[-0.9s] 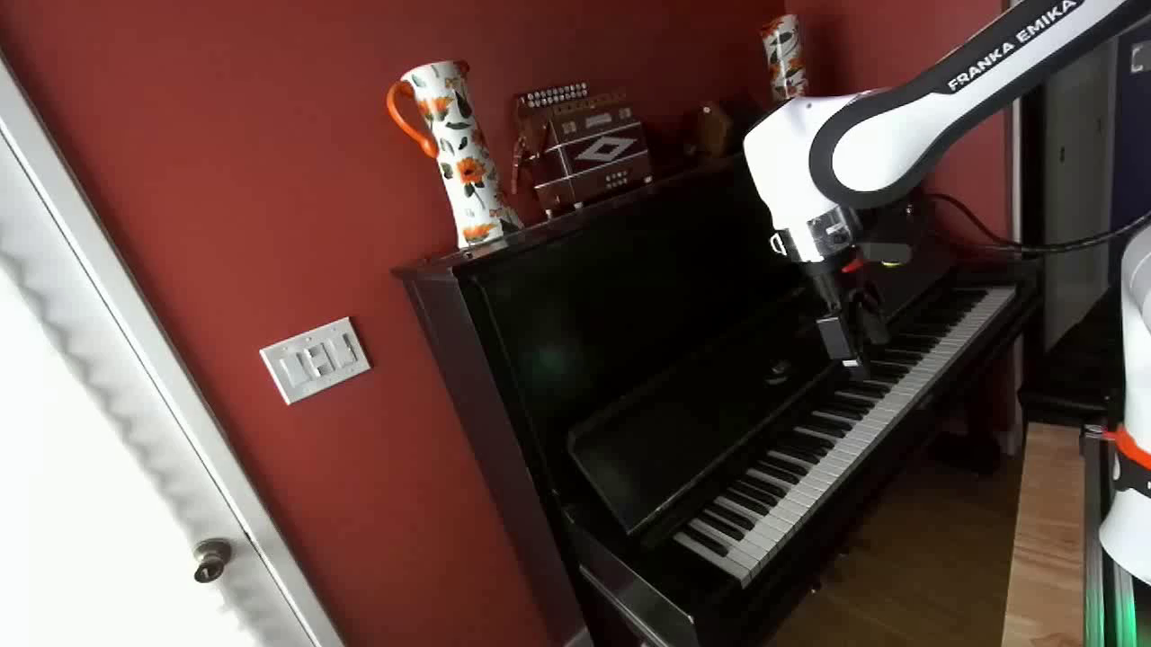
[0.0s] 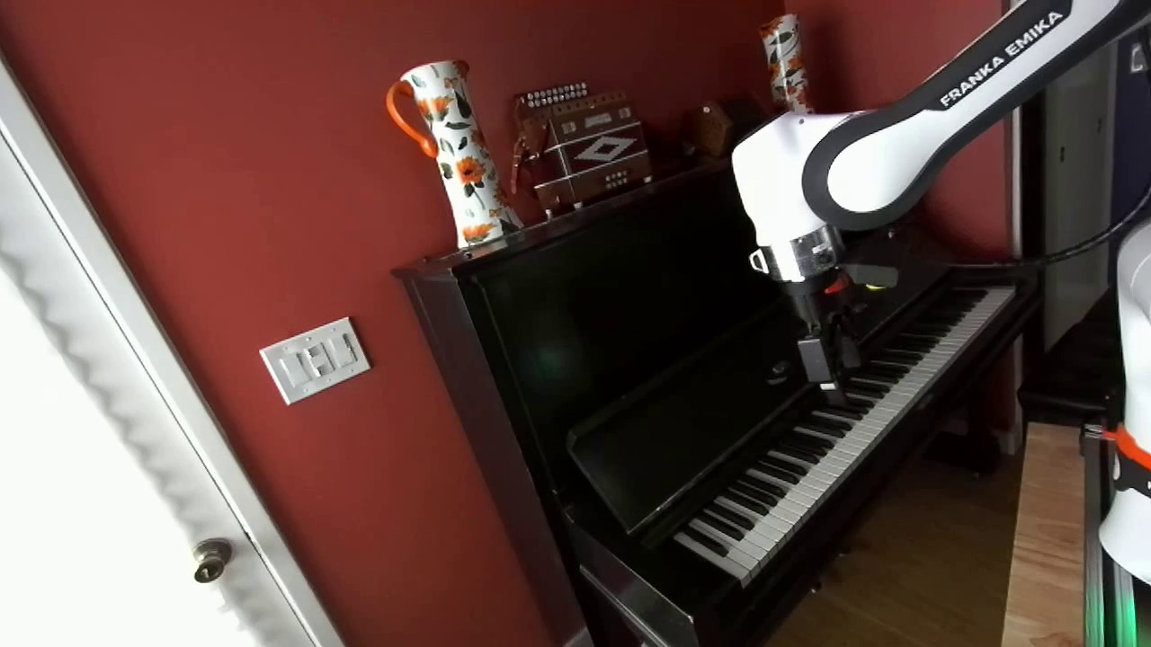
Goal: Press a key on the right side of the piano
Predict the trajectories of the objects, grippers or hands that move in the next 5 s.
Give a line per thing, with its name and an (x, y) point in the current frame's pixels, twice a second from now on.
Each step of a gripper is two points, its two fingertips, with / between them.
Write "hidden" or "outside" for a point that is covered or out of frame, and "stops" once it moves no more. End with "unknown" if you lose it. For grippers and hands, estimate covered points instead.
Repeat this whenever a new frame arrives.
gripper: (854, 365)/(841, 399) (792, 463)/(782, 503) (785, 491)/(775, 532) (774, 518)/(762, 548) (756, 540)/(753, 546) (746, 548)/(746, 548) (744, 560)/(744, 560) stops

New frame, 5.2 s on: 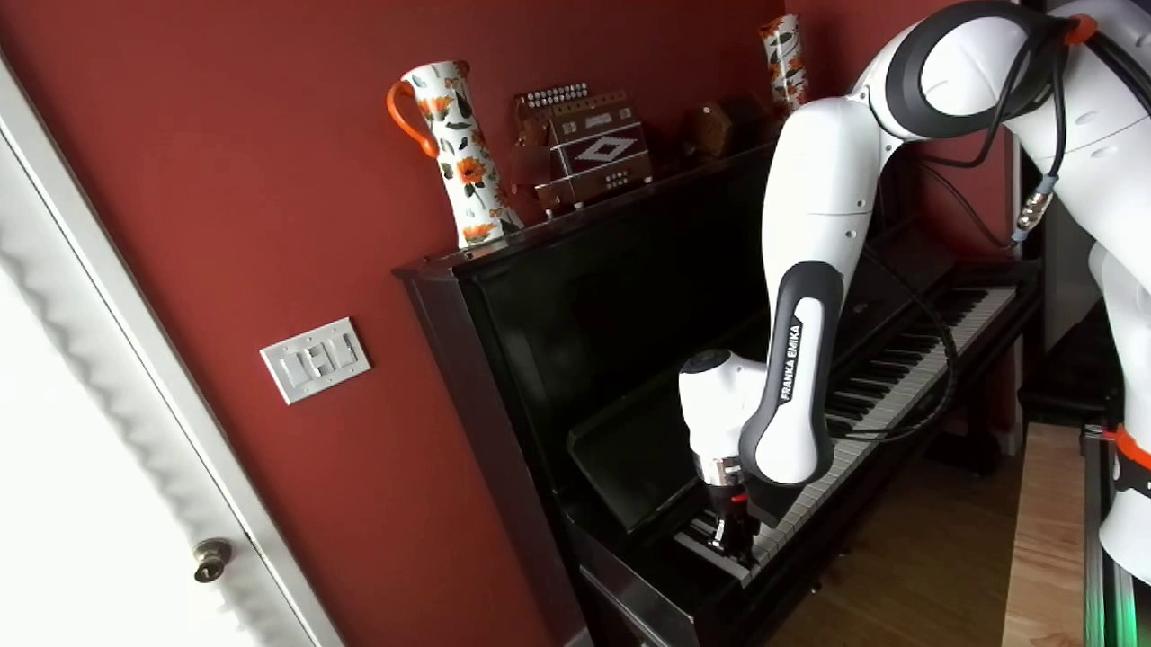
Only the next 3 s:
gripper: (746, 563)/(746, 563) (742, 560)/(742, 560) (732, 547)/(731, 547) (735, 524)/(722, 542) (738, 491)/(714, 527) (737, 473)/(712, 509) (748, 466)/(721, 501)

